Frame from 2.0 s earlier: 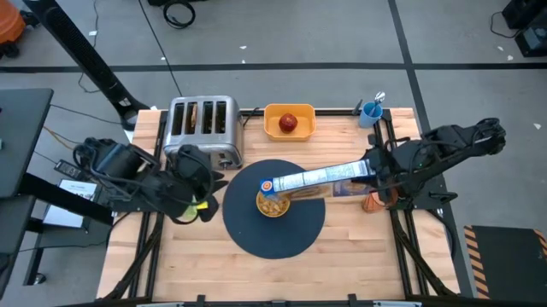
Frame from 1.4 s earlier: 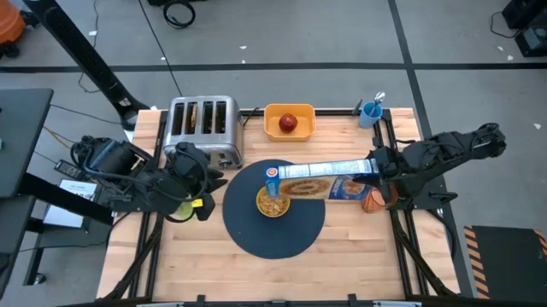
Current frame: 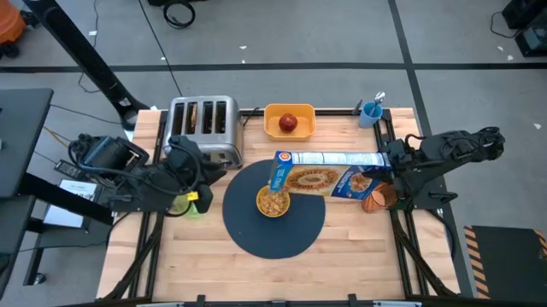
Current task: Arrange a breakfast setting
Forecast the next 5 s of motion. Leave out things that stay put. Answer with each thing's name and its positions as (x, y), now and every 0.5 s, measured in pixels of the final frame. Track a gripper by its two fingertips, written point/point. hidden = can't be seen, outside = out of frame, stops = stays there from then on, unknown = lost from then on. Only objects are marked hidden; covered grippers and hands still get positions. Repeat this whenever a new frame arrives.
cereal box: (329, 175) (331, 171) (335, 165) (340, 159) (356, 139) (372, 120) (381, 106) (363, 119) (344, 131) (325, 147) (303, 169)
robot's left gripper: (224, 167)/(227, 172) (233, 162)/(236, 168) (236, 148)/(238, 156) (229, 134)/(231, 140) (230, 130)/(235, 141) (280, 141)/(290, 163) (303, 137)/(313, 165) (306, 126)/(309, 153) (305, 132)/(306, 136) (300, 138)/(300, 140) (283, 163)/(283, 164)
robot's right gripper: (360, 174)/(359, 164) (364, 170)/(362, 160) (372, 166)/(369, 156) (379, 161)/(375, 151) (404, 138)/(398, 127) (420, 131)/(413, 117) (402, 143)/(394, 129) (379, 153)/(373, 139) (372, 151)/(366, 136) (362, 170)/(353, 143) (358, 173)/(353, 148)

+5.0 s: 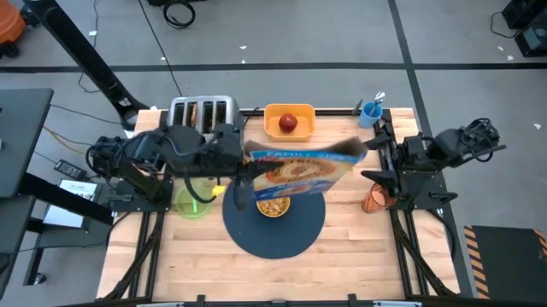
cereal box: (303, 169) (273, 213) (225, 236) (183, 255) (172, 260) (176, 264) (175, 264) (172, 263) stops
robot's left gripper: (283, 163)/(283, 164) (255, 202)/(254, 203) (189, 230)/(188, 231) (169, 246)/(168, 247) (160, 251)/(159, 252) (163, 255)/(162, 256) (166, 253)/(156, 260) (158, 249)/(138, 260) (153, 245)/(132, 257) (155, 237)/(134, 251) (177, 189)/(169, 204)
robot's right gripper: (358, 173)/(353, 148) (345, 169)/(346, 144) (312, 171)/(323, 144) (279, 185)/(296, 159) (276, 183)/(295, 162) (276, 182)/(295, 162) (274, 180)/(294, 161) (276, 184)/(294, 164) (275, 185)/(294, 164) (269, 187)/(286, 165) (262, 184)/(279, 164)

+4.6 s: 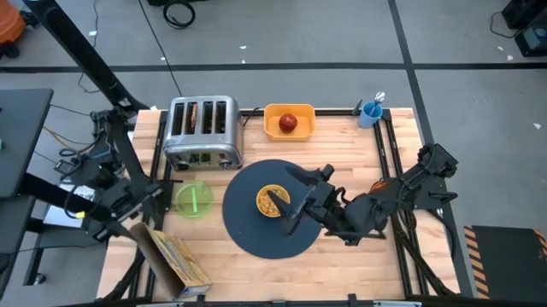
translucent green plate: (194, 200) (194, 200) (194, 200) (193, 200) (191, 200) (191, 200) (192, 200) (192, 200) (199, 203) (209, 206) (222, 212)
robot's left gripper: (159, 229)/(140, 245) (181, 183)/(175, 198) (219, 181)/(222, 193) (232, 198)/(238, 206) (219, 205)/(227, 211) (201, 207)/(209, 212) (206, 204)/(214, 209) (201, 205)/(209, 210) (204, 208)/(204, 208) (212, 209)/(212, 210) (216, 234)/(216, 234)
robot's right gripper: (267, 189)/(284, 167) (261, 181)/(278, 161) (270, 164)/(288, 144) (336, 156)/(347, 132) (357, 173)/(363, 150) (351, 188)/(357, 166) (350, 187)/(357, 166) (350, 187)/(357, 166) (350, 187)/(356, 166) (354, 183)/(359, 161) (356, 179)/(362, 158)

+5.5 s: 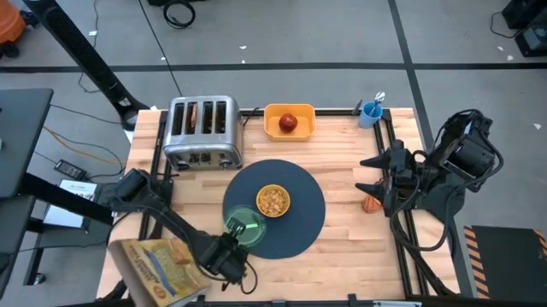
cereal box: (159, 272) (155, 274) (151, 275) (151, 275) (151, 275) (151, 275) (153, 275) (162, 270) (171, 263) (174, 259) (174, 257)
robot's left gripper: (233, 243)/(233, 243) (239, 240)/(239, 240) (238, 245)/(237, 248) (231, 243)/(228, 252) (201, 280)/(203, 291) outside outside (147, 302)/outside (176, 283)/(181, 292) (181, 277)/(186, 286) (179, 273)/(184, 282)
robot's right gripper: (354, 184)/(359, 163) (349, 195)/(354, 174) (349, 195)/(354, 174) (349, 195)/(354, 174) (350, 193)/(355, 172) (348, 194)/(353, 172) (344, 194)/(350, 173) stops

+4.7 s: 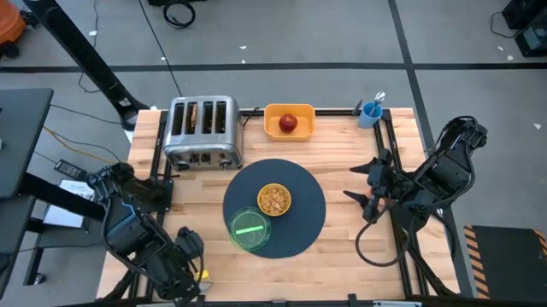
robot's left gripper: (180, 278)/(185, 287) (179, 273)/(184, 282) (180, 276)/(185, 285) (171, 280)/(176, 289) (161, 273)/(166, 281) (188, 231)/(193, 237) (218, 145)/(227, 148) (194, 121)/(203, 120) (188, 113)/(197, 113) (189, 114)/(197, 114) (195, 115)/(197, 115)
robot's right gripper: (343, 191)/(349, 170) (343, 191)/(349, 170) (342, 191)/(349, 170) (343, 193)/(349, 172) (343, 194)/(349, 173) (343, 194)/(349, 173) (343, 206)/(348, 185) (337, 228)/(340, 207) (325, 226)/(331, 207) stops

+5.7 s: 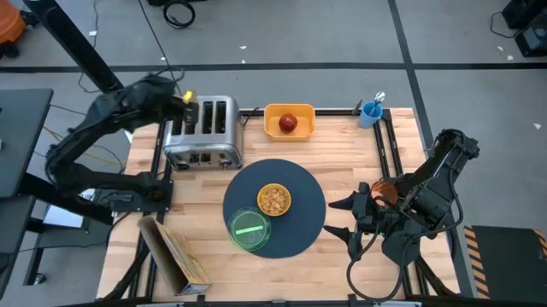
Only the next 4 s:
slice of toast: (190, 103) (223, 158) (245, 209) (245, 221) (245, 221) (246, 223) stops
robot's left gripper: (188, 103)/(189, 103) (222, 152)/(223, 152) (246, 213)/(246, 214) (247, 219)/(247, 220) (247, 221)/(247, 222) (247, 226)/(247, 229) (248, 235)/(245, 245) (247, 214)/(244, 226) (252, 177)/(252, 189)
robot's right gripper: (323, 226)/(328, 205) (325, 237)/(328, 215) (322, 235)/(326, 215) (312, 220)/(317, 201) (308, 217)/(314, 199) (308, 220)/(314, 202) (302, 214)/(309, 197) (289, 167)/(300, 151) (284, 137)/(297, 120)

